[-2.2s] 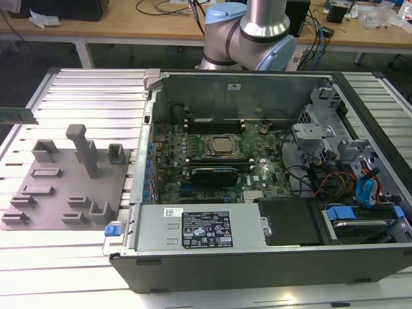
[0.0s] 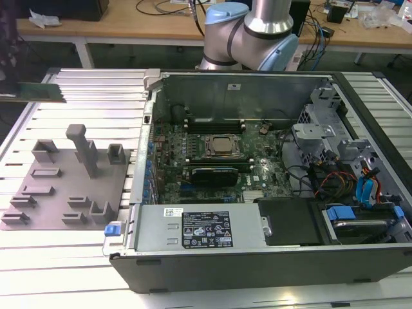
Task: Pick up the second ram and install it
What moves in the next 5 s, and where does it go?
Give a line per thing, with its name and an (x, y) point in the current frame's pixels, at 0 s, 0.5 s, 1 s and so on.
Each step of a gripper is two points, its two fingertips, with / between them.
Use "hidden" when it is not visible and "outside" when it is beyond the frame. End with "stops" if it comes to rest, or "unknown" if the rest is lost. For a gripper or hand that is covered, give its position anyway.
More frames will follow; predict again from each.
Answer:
green RAM stick: (11, 91) (40, 92) (69, 92) (97, 92) (126, 93) (150, 93) (173, 94) (200, 95) (228, 96) (256, 97) (288, 99)
black robot gripper: (6, 95)/(10, 91) (38, 95)/(40, 92) (69, 96)/(71, 92) (100, 96)/(101, 92) (131, 96)/(132, 92) (156, 96)/(156, 93) (179, 97)/(179, 93) (206, 98)/(206, 94) (235, 99)/(234, 95) (263, 100)/(262, 96) (295, 101)/(293, 97)

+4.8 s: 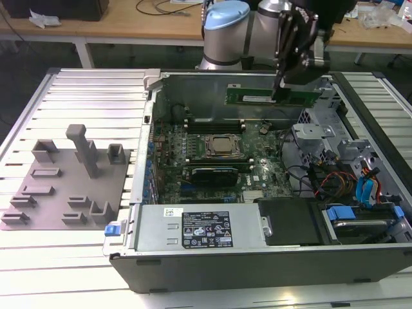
green RAM stick: (273, 98) (299, 99) (313, 100) (323, 101) (311, 104) (295, 108) (278, 111) (266, 116) (254, 121) (250, 124) (249, 125)
black robot gripper: (280, 100)/(278, 97) (307, 102)/(305, 98) (322, 103)/(320, 99) (331, 104)/(329, 100) (319, 107)/(317, 103) (302, 110)/(300, 107) (285, 114)/(283, 110) (272, 118)/(271, 114) (260, 123)/(259, 120) (256, 126)/(255, 122) (254, 127)/(253, 124)

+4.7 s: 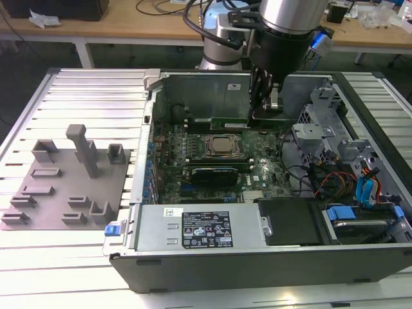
green RAM stick: (249, 125) (249, 125) (249, 125) (247, 128) (246, 131) (245, 133) (244, 137) (243, 140) (241, 144) (240, 147) (237, 150)
black robot gripper: (254, 127)/(253, 124) (254, 127)/(253, 124) (254, 127)/(253, 124) (252, 131)/(251, 127) (251, 133)/(250, 129) (250, 136)/(250, 132) (249, 139)/(248, 136) (248, 143)/(247, 139) (247, 146)/(246, 143) (246, 150)/(245, 147) (243, 152)/(242, 149)

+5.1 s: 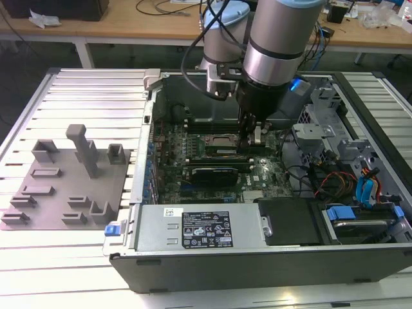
green RAM stick: (237, 151) (236, 152) (235, 153) (234, 154) (233, 154) (232, 155) (231, 156) (230, 157) (228, 157) (226, 157) (224, 156)
black robot gripper: (242, 153)/(241, 149) (241, 153)/(240, 150) (240, 155)/(239, 151) (239, 156)/(239, 153) (238, 156)/(238, 153) (237, 156)/(236, 153) (236, 158)/(236, 154) (235, 159)/(235, 156) (233, 159)/(233, 156) (231, 159)/(231, 155) (228, 158)/(228, 155)

